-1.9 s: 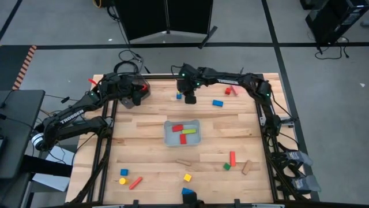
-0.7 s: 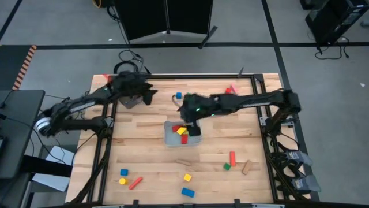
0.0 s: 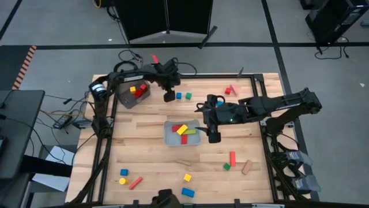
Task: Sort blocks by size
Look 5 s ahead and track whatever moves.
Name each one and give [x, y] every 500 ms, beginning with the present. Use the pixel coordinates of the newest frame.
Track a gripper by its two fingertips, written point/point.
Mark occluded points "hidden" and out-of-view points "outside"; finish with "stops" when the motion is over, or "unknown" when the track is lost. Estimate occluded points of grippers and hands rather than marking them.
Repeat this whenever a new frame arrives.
blue cube: [179, 96] [179, 96] [179, 96] hidden hidden [129, 96] hidden [129, 96] stops
robot's left gripper: [174, 88]/[175, 95] [178, 90]/[178, 99] [180, 94]/[180, 100] [175, 87]/[176, 91] [139, 80]/[142, 83] [129, 87]/[136, 92] [127, 90]/[135, 98] [130, 126]/[132, 137] [137, 145]/[138, 157] [143, 140]/[144, 152] [147, 140]/[147, 153]
robot's right gripper: [196, 128]/[195, 113] [197, 129]/[197, 114] [198, 127]/[198, 112] [198, 127]/[198, 112] [199, 130]/[198, 115] [197, 132]/[197, 118] [196, 133]/[196, 120] [193, 129]/[193, 116] [215, 141]/[217, 130] [230, 152]/[238, 146] [230, 160]/[238, 155]

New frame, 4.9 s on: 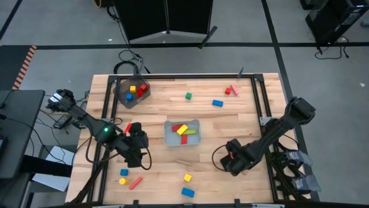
long red block: [232, 158] [221, 146] [209, 134] hidden hidden hidden hidden hidden hidden hidden hidden
robot's left gripper: [147, 140]/[147, 153] [147, 140]/[147, 153] [149, 141]/[149, 153] [148, 141]/[149, 154] [127, 161]/[127, 174] [120, 174]/[121, 187] [122, 175]/[124, 187] stops
robot's right gripper: [229, 160]/[238, 155] [231, 159]/[234, 157] [218, 139]/[221, 136] [189, 128]/[191, 123] [181, 133]/[184, 120] stops

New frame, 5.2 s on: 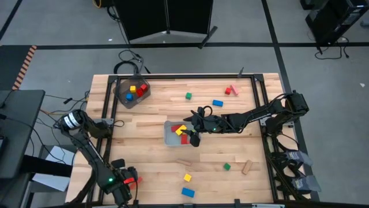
yellow cylinder: hidden hidden [165, 145] [179, 125] [171, 129] stops
red cube: [228, 91] [228, 91] [228, 91] [228, 91] hidden hidden hidden hidden hidden [175, 80] [158, 81]
robot's left gripper: [123, 179]/[124, 185] [125, 175]/[126, 181] [166, 142]/[167, 147] [179, 123]/[181, 127] [180, 116]/[186, 128] [173, 112]/[179, 123] [170, 117]/[175, 128] [170, 118]/[175, 129] [169, 122]/[174, 133] [153, 107]/[157, 119] [140, 95]/[143, 107]
robot's right gripper: [181, 130]/[183, 120] [181, 132]/[183, 122] [185, 135]/[187, 123] [204, 131]/[208, 121] [216, 106]/[224, 102] [221, 94]/[231, 92] [221, 94]/[231, 93] [223, 91]/[231, 91] [222, 91]/[226, 91] [185, 86]/[188, 84] [151, 82]/[154, 80]

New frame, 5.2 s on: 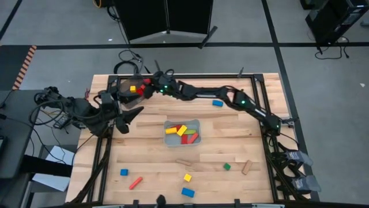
red cube: [147, 81] [141, 84] [138, 88] [134, 93] stops
red cylinder: [135, 183] [135, 183] [135, 183] [135, 183] [135, 183] [135, 183] [135, 183] [135, 183] hidden hidden [179, 136]
robot's left gripper: [140, 95]/[143, 107] [140, 96]/[144, 108] [141, 97]/[144, 109] [143, 106]/[146, 117] [146, 139]/[150, 150] [140, 164]/[144, 174] [137, 174]/[141, 184] [136, 174]/[140, 183] [151, 164]/[152, 166] [179, 130]/[180, 132] [180, 121]/[183, 129]
robot's right gripper: [144, 82]/[147, 79] [141, 83]/[144, 81] [133, 90]/[140, 81] [150, 87]/[155, 80] [192, 106]/[196, 97] [201, 119]/[204, 108] stops

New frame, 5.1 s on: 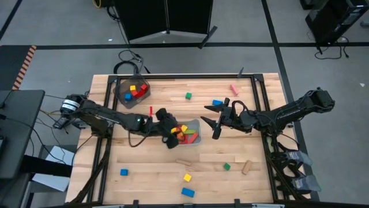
green cube: [227, 166] [227, 166] [227, 166] [227, 166] hidden hidden hidden hidden [176, 127] [149, 94] [138, 84]
robot's left gripper: [178, 123]/[181, 132] [159, 133]/[162, 142] [152, 132]/[156, 142] [153, 128]/[156, 137] [153, 129]/[157, 138] [153, 129]/[157, 138] [153, 129]/[157, 138] [154, 128]/[158, 137] [148, 115]/[151, 125] [141, 108]/[144, 118] [141, 108]/[144, 118]
robot's right gripper: [201, 117]/[204, 107] [198, 122]/[201, 112] [211, 146]/[211, 136] [228, 170]/[223, 159] [230, 173]/[224, 163] [228, 172]/[223, 165] [226, 171]/[223, 166] [217, 170]/[213, 165] [173, 127]/[173, 120] [143, 94]/[145, 89] [136, 85]/[139, 81]

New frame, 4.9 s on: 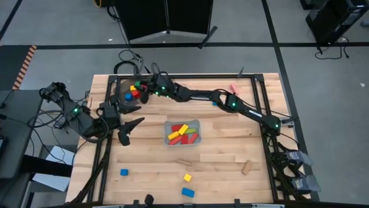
green cube: [138, 84] hidden [144, 91] [144, 91] [144, 91] [144, 91] [144, 91] hidden hidden hidden [145, 91]
blue cube: [124, 172] [124, 172] [124, 172] [124, 172] [124, 172] hidden hidden hidden hidden hidden [134, 98]
robot's left gripper: [141, 108]/[144, 118] [141, 109]/[144, 119] [146, 118]/[149, 127] [142, 145]/[145, 153] [129, 161]/[131, 173] [124, 166]/[125, 179] [124, 171]/[125, 177] [145, 136]/[148, 140] [133, 95]/[138, 97] [134, 88]/[145, 92] [162, 97]/[170, 106]
robot's right gripper: [135, 86]/[137, 82] [134, 85]/[139, 77] [147, 85]/[150, 79] [189, 109]/[191, 101] [204, 121]/[207, 110] [203, 122]/[207, 111] [204, 124]/[207, 113] [204, 124]/[207, 113] [204, 126]/[207, 115] [205, 130]/[207, 120] [206, 134]/[209, 124]

